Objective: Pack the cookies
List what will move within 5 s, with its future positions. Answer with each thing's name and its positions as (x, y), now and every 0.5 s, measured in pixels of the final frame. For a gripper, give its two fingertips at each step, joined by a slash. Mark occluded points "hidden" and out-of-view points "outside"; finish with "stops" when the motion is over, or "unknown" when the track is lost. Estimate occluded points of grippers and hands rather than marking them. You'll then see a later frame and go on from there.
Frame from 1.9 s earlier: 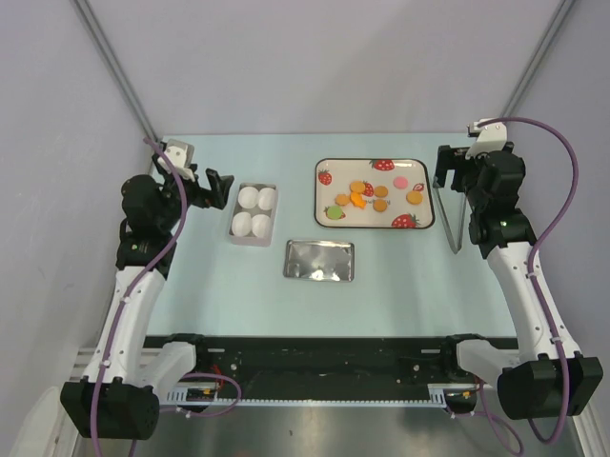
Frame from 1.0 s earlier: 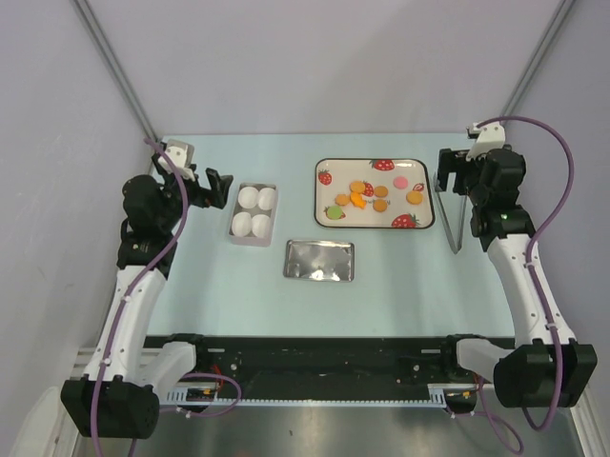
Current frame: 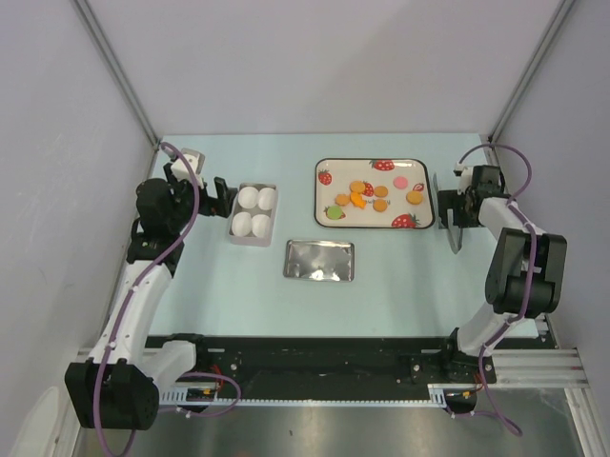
metal tongs: (452, 213) (452, 213) (452, 213) (452, 213) (452, 213) (454, 214) (457, 212) (461, 202) (451, 192) (441, 188) (430, 195)
robot's right gripper: (442, 225)/(472, 223) (440, 227)/(469, 225) (443, 220)/(468, 219) (443, 219)/(467, 217) (440, 218)/(462, 216) (447, 217)/(462, 216) (451, 215)/(465, 214) (455, 207)/(471, 206) (457, 190)/(475, 188) (429, 187)/(447, 182) (421, 198)/(439, 193)

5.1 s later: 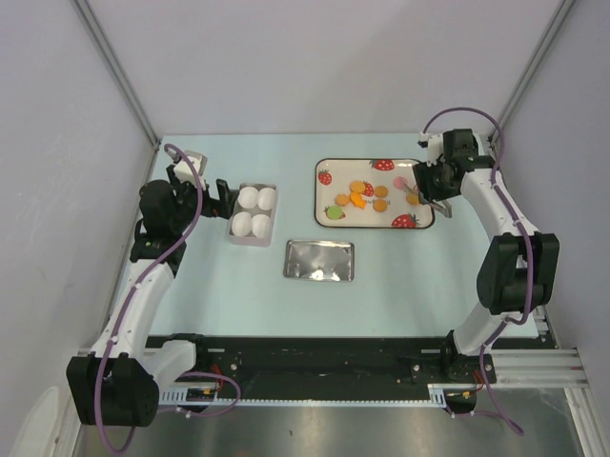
metal tongs: (427, 196) (430, 202) (432, 204) (430, 206) (432, 208) (431, 210) (431, 210) (424, 208) (403, 199) (343, 184) (303, 202)
round orange cookie: (415, 197) (415, 197) (415, 197) (415, 197) (416, 197) (417, 197) (416, 197) (407, 198) (379, 187) (312, 170) (272, 196)
robot's right gripper: (421, 201)/(438, 196) (424, 206)/(440, 203) (426, 210)/(442, 207) (425, 213)/(440, 210) (426, 213)/(441, 211) (425, 214)/(439, 213) (426, 216)/(438, 215) (421, 213)/(431, 211) (396, 202)/(405, 198) (340, 190)/(348, 183) (303, 210)/(309, 202)

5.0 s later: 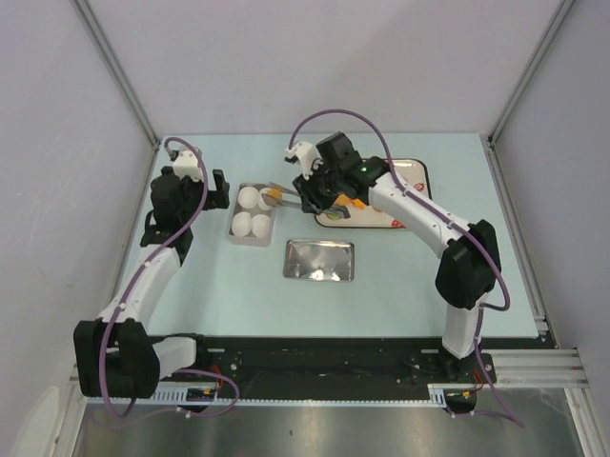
metal tongs: (305, 201) (290, 208) (287, 215) (287, 219) (288, 221) (289, 223) (288, 225) (288, 226) (289, 209) (338, 180) (384, 195)
round orange cookie: (274, 195) (259, 203) (256, 210) (258, 214) (260, 217) (260, 219) (259, 223) (260, 227) stops
robot's left gripper: (195, 182)/(227, 184) (197, 193)/(228, 194) (194, 196)/(225, 196) (192, 196)/(223, 196) (192, 196)/(222, 196) (191, 195)/(222, 195) (191, 195)/(222, 195) (191, 195)/(222, 195) (192, 194)/(222, 194) (193, 193)/(224, 193) (197, 191)/(228, 193)
robot's right gripper: (304, 209)/(311, 201) (290, 217)/(295, 208) (287, 224)/(293, 216) (287, 226)/(293, 218) (288, 228)/(294, 220) (289, 230)/(294, 222) (288, 234)/(295, 223) (288, 235)/(296, 223) (287, 220)/(295, 208) (334, 184)/(345, 175) (383, 204)/(394, 198)

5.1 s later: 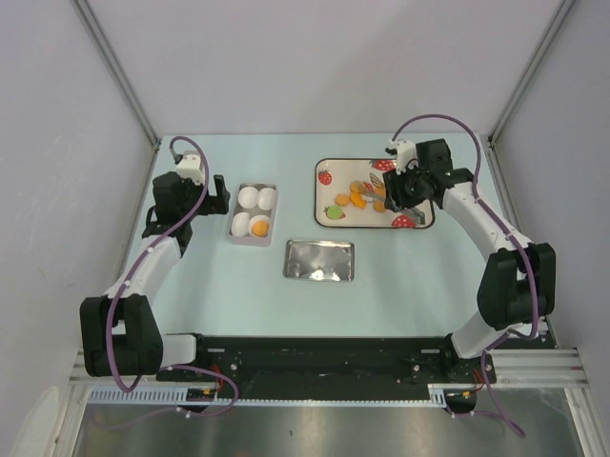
metal tongs: (392, 199) (407, 212) (407, 213) (407, 215) (406, 216) (405, 218) (404, 217) (397, 204) (357, 180) (303, 197) (278, 216)
round orange cookie: (379, 205) (379, 205) (379, 205) (379, 205) (379, 205) (379, 205) (378, 203) (371, 189) (326, 163) (271, 188) (246, 212)
robot's left gripper: (198, 191)/(228, 193) (198, 193)/(228, 195) (197, 193)/(228, 195) (197, 193)/(228, 195) (198, 193)/(228, 195) (198, 193)/(228, 195) (198, 193)/(228, 195) (198, 193)/(228, 195) (198, 193)/(228, 195) (183, 195)/(214, 193) (176, 196)/(208, 192)
robot's right gripper: (386, 205)/(398, 200) (399, 219)/(412, 213) (401, 223)/(414, 217) (400, 224)/(413, 218) (400, 223)/(412, 218) (399, 225)/(410, 221) (400, 225)/(409, 221) (400, 208)/(408, 205) (353, 185)/(361, 179) (299, 204)/(305, 197) (276, 227)/(281, 219)

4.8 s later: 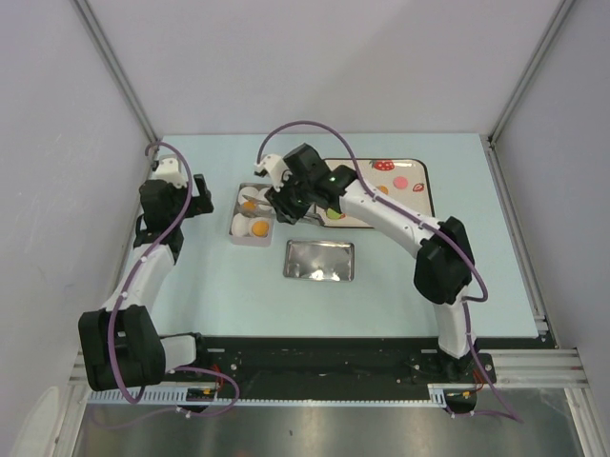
metal tongs: (281, 209) (274, 225) (271, 226) (269, 226) (268, 226) (268, 223) (271, 219) (325, 202) (379, 185) (393, 192) (403, 198)
round orange cookie: (249, 205) (243, 222) (240, 221) (239, 224) stops
robot's right gripper: (280, 219)/(286, 211) (274, 231)/(279, 223) (270, 230)/(275, 223) (269, 234)/(274, 226) (268, 232)/(274, 223) (267, 234)/(275, 221) (267, 225)/(276, 212) (326, 173)/(338, 164) (379, 189)/(392, 183) (387, 196)/(400, 191) (398, 206)/(412, 202)

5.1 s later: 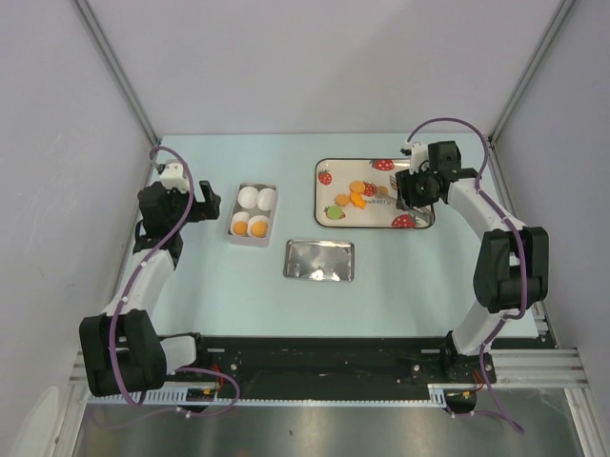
metal tongs: (405, 199) (408, 200) (406, 201) (403, 203) (400, 203) (400, 196) (358, 185) (308, 189) (283, 197) (277, 201) (277, 202)
round orange cookie: (380, 191) (380, 191) (380, 191) (380, 191) (378, 192) (375, 181) (327, 167) (279, 177) (255, 188) (249, 193) (250, 197)
robot's right gripper: (398, 206)/(412, 202) (401, 205)/(414, 201) (398, 209)/(411, 205) (396, 210)/(409, 206) (396, 209)/(405, 206) (396, 201)/(405, 198) (356, 191)/(365, 186) (301, 195)/(309, 188) (280, 203)/(287, 196) (277, 208)/(284, 201) (276, 212)/(284, 203)

